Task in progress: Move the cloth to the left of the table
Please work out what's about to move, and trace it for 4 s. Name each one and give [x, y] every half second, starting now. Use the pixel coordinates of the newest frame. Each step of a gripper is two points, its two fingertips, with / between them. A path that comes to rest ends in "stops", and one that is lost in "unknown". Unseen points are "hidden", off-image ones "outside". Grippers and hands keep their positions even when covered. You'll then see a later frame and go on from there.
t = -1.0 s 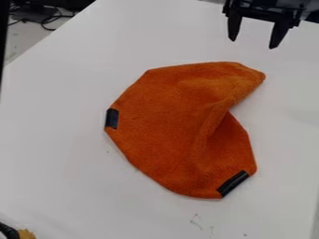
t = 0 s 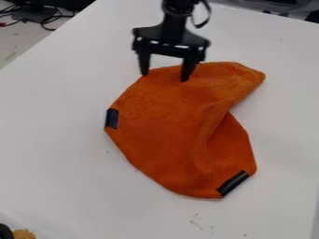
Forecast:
orange cloth: [185, 125] [185, 125] [183, 125] [176, 125] [169, 125] [154, 127] [108, 131] [96, 141] [95, 145]
black robot gripper: [145, 75]/[183, 81] [105, 99]/[143, 102] [82, 111]/[116, 112] [85, 106]/[109, 107] [87, 101]/[102, 102] [79, 96]/[86, 97] [30, 92]/[37, 93] [12, 125]/[20, 126] [0, 115]/[23, 116]

